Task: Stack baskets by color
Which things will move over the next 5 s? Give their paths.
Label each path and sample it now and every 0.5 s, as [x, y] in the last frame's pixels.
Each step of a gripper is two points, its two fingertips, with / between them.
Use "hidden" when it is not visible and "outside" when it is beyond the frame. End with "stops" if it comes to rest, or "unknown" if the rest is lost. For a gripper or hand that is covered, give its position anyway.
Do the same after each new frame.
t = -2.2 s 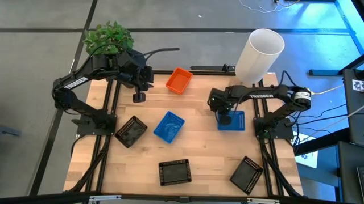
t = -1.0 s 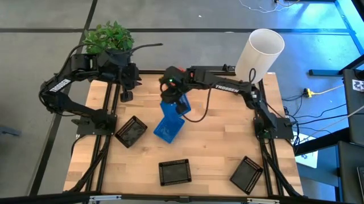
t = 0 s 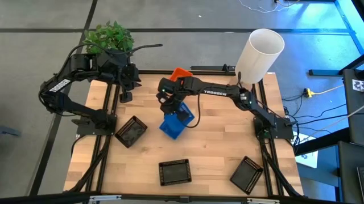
blue plastic basket: [180, 116] [181, 115] [183, 114] [184, 114] [184, 114] [184, 114] [185, 114] [186, 115] [187, 117] [187, 117] [191, 111]
blue plastic basket: [175, 125] [178, 122] [182, 118] [183, 117] [184, 116] [184, 115] [185, 115] [186, 116] [187, 118] [187, 118] [191, 112]
robot's left gripper: [141, 81]/[141, 84] [141, 81]/[141, 84] [141, 81]/[141, 84] [141, 81]/[141, 84] [141, 81]/[141, 84] [141, 81]/[141, 84] [140, 82]/[140, 85] [140, 81]/[140, 85] [138, 82]/[139, 86] [135, 84]/[136, 87] [132, 83]/[133, 87]
robot's right gripper: [165, 116]/[165, 116] [171, 115]/[171, 115] [171, 113]/[171, 112] [171, 113]/[170, 112] [172, 113]/[172, 113] [172, 115]/[170, 112] [174, 108]/[174, 108] [176, 109]/[176, 109] [180, 105]/[180, 105] [190, 117]/[190, 117] [195, 109]/[195, 109]

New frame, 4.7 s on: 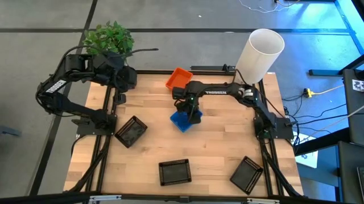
blue plastic basket: [187, 117] [195, 107] [202, 94] stops
blue plastic basket: [187, 118] [195, 108] [202, 95] stops
robot's left gripper: [134, 83]/[134, 87] [132, 83]/[132, 86] [132, 83]/[132, 86] [131, 82]/[132, 85] [127, 86]/[129, 88] [126, 104]/[128, 106] [131, 120]/[133, 122] [140, 128]/[141, 130] [140, 131]/[142, 133] [142, 131]/[144, 133] [141, 134]/[142, 136]
robot's right gripper: [191, 118]/[191, 118] [198, 103]/[198, 103] [204, 87]/[204, 87] [198, 82]/[198, 82] [188, 86]/[188, 86] [193, 96]/[193, 96] [195, 101]/[195, 101] stops

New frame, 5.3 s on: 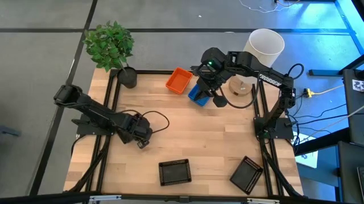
black plastic basket: [131, 129] [143, 122] [152, 120] [155, 123] [157, 125] stops
robot's left gripper: [142, 135]/[142, 135] [155, 128]/[155, 128] [163, 124]/[163, 124] [165, 130]/[166, 131] [169, 125]/[170, 126] [168, 114]/[169, 116] [155, 111]/[155, 114] [147, 116]/[147, 119] [144, 119]/[143, 123] stops
robot's right gripper: [194, 101]/[194, 101] [194, 101]/[194, 101] [194, 101]/[194, 101] [194, 101]/[194, 101] [194, 101]/[194, 101] [195, 107]/[195, 107] [200, 128]/[200, 128] [199, 146]/[199, 146] [195, 154]/[195, 150] [185, 159]/[183, 153] [181, 162]/[179, 157]

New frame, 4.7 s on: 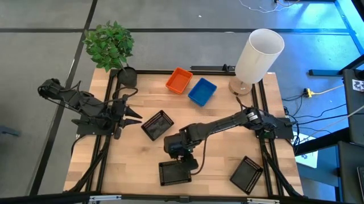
black plastic basket: [158, 125] [158, 125] [158, 125] [158, 125] [158, 125] [158, 125] [163, 124] [171, 122] [176, 119] stops
black plastic basket: [175, 172] [175, 172] [175, 172] [174, 162] [167, 131] [160, 123] [165, 121] [172, 119] [176, 118] stops
robot's left gripper: [142, 118]/[142, 121] [142, 117]/[141, 121] [142, 117]/[141, 121] [142, 117]/[141, 120] [141, 113]/[141, 116] [141, 104]/[141, 108] [140, 100]/[140, 103] stops
robot's right gripper: [183, 161]/[181, 156] [180, 163]/[178, 158] [179, 165]/[177, 160] [175, 154]/[175, 153] [167, 121]/[167, 121] [157, 111]/[157, 111] [160, 115]/[160, 115] [172, 110]/[172, 110] [175, 109]/[173, 107] [174, 110]/[174, 110] [174, 110]/[174, 110]

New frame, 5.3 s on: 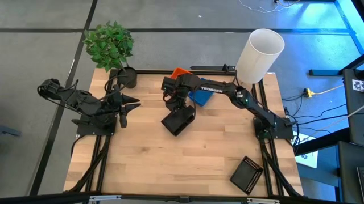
robot's left gripper: [140, 100]/[140, 103] [140, 100]/[140, 103] [140, 100]/[140, 103] [139, 100]/[140, 103] [139, 100]/[140, 103] [139, 105]/[140, 108] stops
robot's right gripper: [175, 111]/[175, 111] [174, 113]/[172, 112] [173, 112]/[170, 109] [168, 114]/[168, 114] [166, 109]/[166, 109] [182, 110]/[182, 110] [208, 119]/[208, 119] [239, 141]/[239, 141] [247, 151]/[247, 150] [243, 156]/[243, 156] [242, 159]/[243, 155]

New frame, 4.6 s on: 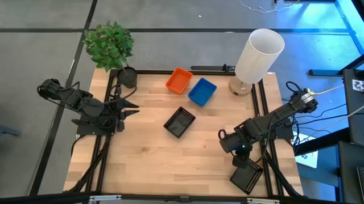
black plastic basket: [246, 175] [246, 175] [246, 175] [246, 175] [245, 173] [241, 168] [232, 153] [205, 117] [187, 105] [185, 109] [186, 115]
robot's left gripper: [139, 107]/[140, 110] [139, 107]/[139, 110] [139, 107]/[140, 110] [139, 107]/[139, 110] [139, 107]/[140, 110] [139, 108]/[140, 111] [140, 110]/[140, 113] [140, 110]/[140, 113] [139, 103]/[140, 106] [138, 100]/[139, 103] [138, 99]/[139, 102]
robot's right gripper: [242, 156]/[242, 156] [243, 160]/[243, 156] [243, 167]/[240, 163] [239, 170]/[236, 166] [237, 172]/[234, 169] [234, 169]/[234, 169] [224, 149]/[224, 149] [198, 112]/[198, 112] [178, 93]/[178, 93] [176, 107]/[176, 107] [179, 109]/[178, 109]

